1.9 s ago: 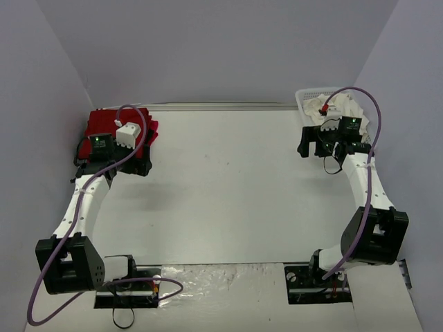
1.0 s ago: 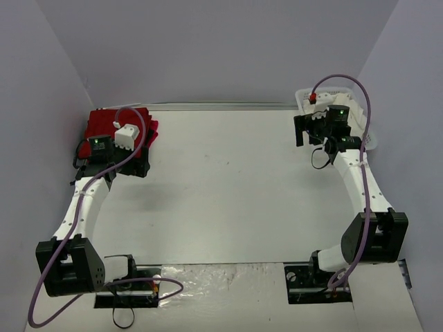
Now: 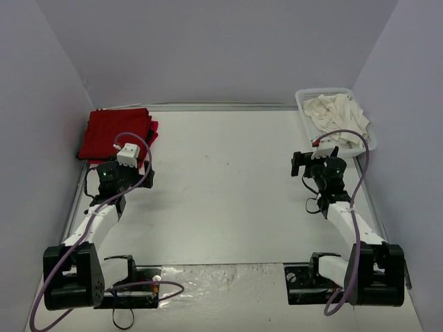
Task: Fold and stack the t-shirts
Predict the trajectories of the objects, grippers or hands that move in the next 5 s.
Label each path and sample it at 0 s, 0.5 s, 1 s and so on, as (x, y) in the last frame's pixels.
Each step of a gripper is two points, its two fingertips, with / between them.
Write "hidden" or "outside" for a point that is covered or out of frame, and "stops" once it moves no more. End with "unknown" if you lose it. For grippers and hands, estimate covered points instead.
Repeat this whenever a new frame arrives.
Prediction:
robot's left gripper: (131, 169)/(152, 172) (133, 173)/(154, 174) (131, 168)/(152, 168) (129, 172)/(150, 173) (126, 182)/(147, 182) (127, 166)/(149, 167) stops
robot's right gripper: (293, 160)/(316, 157) (288, 166)/(309, 163) stops

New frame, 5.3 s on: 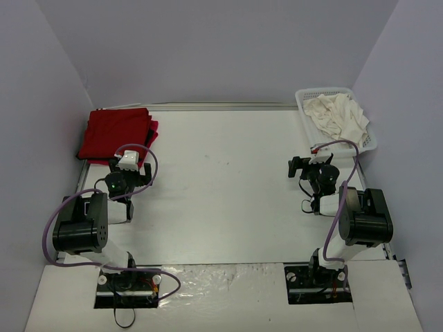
robot's left gripper: (128, 167)/(149, 169) (128, 167)/(149, 169) (128, 167)/(149, 169) (128, 167)/(149, 169) (128, 167)/(149, 169) (129, 168)/(151, 170) (127, 160)/(149, 163) (122, 138)/(145, 144) (127, 147)/(148, 152) (131, 148)/(152, 152) (135, 150)/(152, 154)
robot's right gripper: (290, 162)/(311, 160) (290, 162)/(311, 160) (290, 162)/(311, 160) (290, 162)/(311, 160) (290, 162)/(311, 160) (288, 157)/(309, 155) (279, 152)/(300, 145) (300, 130)/(325, 124) (316, 126)/(339, 122) (336, 129)/(358, 127) (344, 131)/(344, 131)

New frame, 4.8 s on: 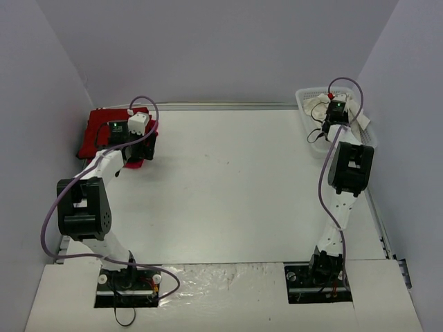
cream t-shirt: (336, 118) (335, 118) (332, 119) (317, 115) (302, 113) (290, 119) (273, 141) (251, 174) stops
white plastic basket: (336, 122) (336, 122) (336, 122) (332, 123) (328, 125) stops
robot's left gripper: (133, 149)/(153, 153) (133, 149)/(154, 154) (130, 144)/(152, 149) (130, 147)/(151, 152) (127, 147)/(149, 153) (123, 149)/(145, 154) (123, 151)/(145, 156) (125, 153)/(146, 158) (129, 153)/(150, 159) (132, 155)/(152, 160) (137, 155)/(156, 161)
robot's right gripper: (345, 130)/(345, 130) (344, 129)/(344, 129) (327, 119)/(328, 118) (310, 83)/(311, 83) (298, 78)/(298, 78) (290, 74)/(290, 74) (251, 104)/(251, 104) (222, 169)/(232, 152) (258, 149)/(272, 136) (266, 153)/(276, 146) (280, 144)/(292, 138)

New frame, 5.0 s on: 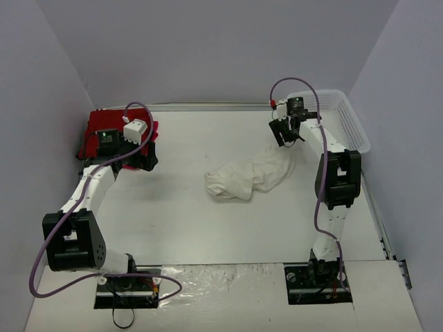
robot's left gripper: (137, 155)/(157, 161) (143, 156)/(162, 164) (184, 149)/(198, 166) (220, 150)/(230, 169) (237, 167)/(245, 187) (242, 161)/(248, 177) (245, 173)/(245, 173) (241, 167)/(245, 178) (243, 174)/(244, 176) (243, 176)/(243, 177) (240, 162)/(246, 177)
robot's right gripper: (281, 143)/(292, 138) (284, 139)/(296, 134) (284, 148)/(299, 141) (282, 175)/(296, 168) (283, 178)/(296, 172) (282, 182)/(294, 176) (283, 182)/(293, 177) (284, 183)/(293, 178) stops

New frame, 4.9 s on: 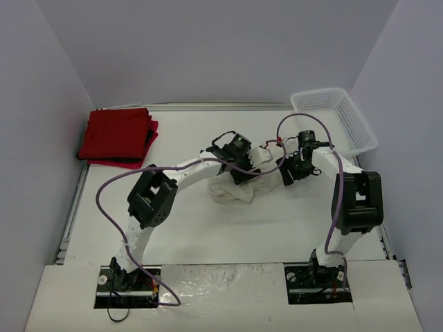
cream t-shirt: (251, 176) (251, 176) (249, 174) (247, 173) (242, 172) (232, 171) (230, 171) (227, 170) (221, 155) (221, 164) (223, 178)
robot's left gripper: (240, 164)/(246, 179) (245, 160)/(250, 175) (245, 172)/(245, 172) (240, 154)/(240, 154) (203, 147)/(204, 147) (166, 147)/(166, 147) (166, 155)/(167, 155) (156, 151)/(156, 152) (122, 132)/(123, 132) (126, 153)/(126, 153) (128, 165)/(130, 166)
robot's right gripper: (286, 185)/(295, 180) (286, 188)/(295, 183) (287, 188)/(295, 184) (286, 189)/(295, 184) (282, 167)/(292, 161) (278, 151)/(288, 147) (278, 163)/(283, 161) (282, 155)/(282, 155) (300, 114)/(300, 114) (297, 140)/(297, 140) (305, 145)/(305, 145)

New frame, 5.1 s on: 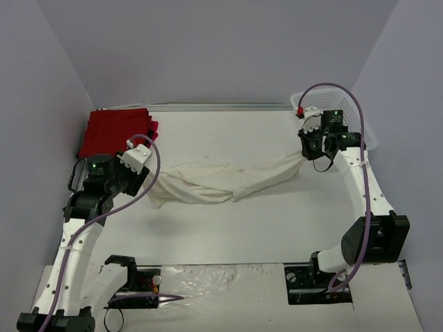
cream t-shirt: (223, 181) (222, 183) (221, 183) (221, 183) (221, 183) (219, 182) (215, 178) stops
robot's left gripper: (130, 171)/(141, 178) (139, 184)/(151, 197) (139, 172)/(153, 186) (142, 170)/(151, 185) (146, 182)/(149, 188) (146, 177)/(146, 177) (134, 168)/(134, 168) (131, 176)/(131, 176) (133, 183)/(133, 183) stops
robot's right gripper: (304, 153)/(304, 153) (297, 164)/(297, 164) (294, 171)/(294, 171) (293, 176)/(293, 176) (294, 179)/(294, 179) (294, 179)/(294, 179) (291, 167)/(291, 167) (297, 150)/(297, 150) (293, 147)/(300, 144) (298, 159)/(303, 155) (288, 190)/(293, 184)

